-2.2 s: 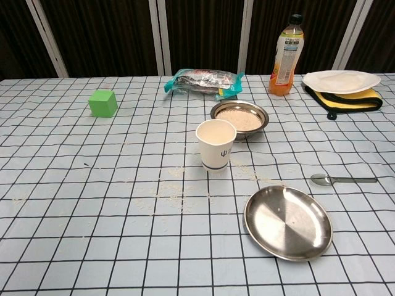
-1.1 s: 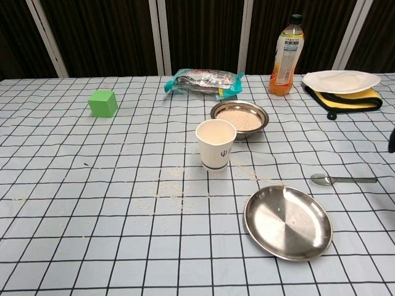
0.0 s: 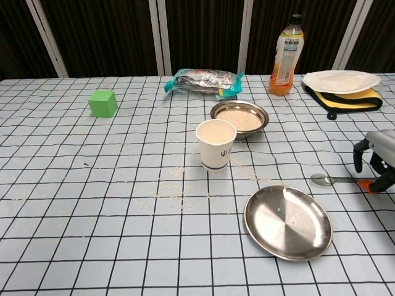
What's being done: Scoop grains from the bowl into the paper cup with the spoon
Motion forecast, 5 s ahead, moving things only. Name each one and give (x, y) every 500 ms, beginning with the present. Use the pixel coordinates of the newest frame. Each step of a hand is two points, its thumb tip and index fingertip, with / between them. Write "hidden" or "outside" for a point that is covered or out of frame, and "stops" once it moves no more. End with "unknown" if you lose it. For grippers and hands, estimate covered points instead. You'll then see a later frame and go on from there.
clear gray plastic spoon: (341, 180) (341, 180) (341, 180) (343, 168) (344, 121) (311, 85) (287, 97) (271, 101) (260, 105) (257, 113) (259, 119)
right robot hand: (361, 183)/(359, 171) (361, 184)/(359, 175) (360, 184)/(360, 176) (363, 174)/(364, 167) (366, 125)/(366, 117) (333, 83)/(331, 75) (306, 92)/(304, 85) (287, 96)/(284, 90) (274, 98)/(271, 93) (272, 109)/(268, 102) (275, 118)/(272, 112)

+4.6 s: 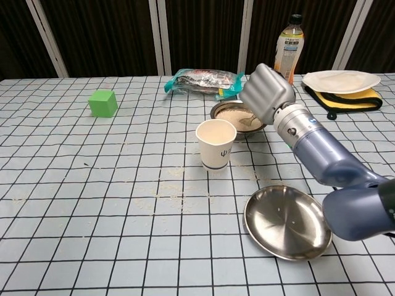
clear gray plastic spoon: (257, 115) (260, 120) (259, 119) (260, 119) (264, 120) (268, 122) (267, 118) (261, 105) (252, 102) (247, 117) (241, 128)
right robot hand: (272, 111)/(268, 104) (275, 120)/(273, 113) (277, 120)/(275, 113) (278, 121)/(277, 114) (283, 123)/(283, 116) (287, 125)/(287, 118) (286, 122)/(286, 114) (281, 109)/(281, 101) (273, 106)/(273, 98) (270, 121)/(269, 112) (264, 129)/(262, 121)

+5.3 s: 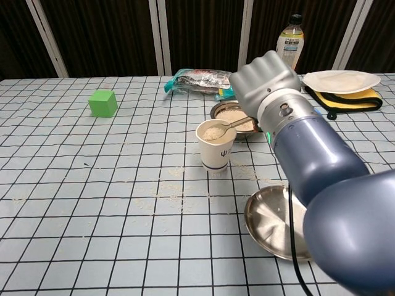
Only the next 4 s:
clear gray plastic spoon: (233, 125) (229, 124) (227, 119) (232, 113) (260, 108) (333, 158) (324, 195) (315, 212) (318, 224)
right robot hand: (256, 123)/(252, 115) (247, 119)/(242, 112) (240, 112)/(235, 105) (249, 105)/(244, 98) (285, 105)/(283, 95) (361, 157)/(359, 147) (351, 193)/(349, 184) (346, 206)/(332, 181) (356, 213)/(323, 164)

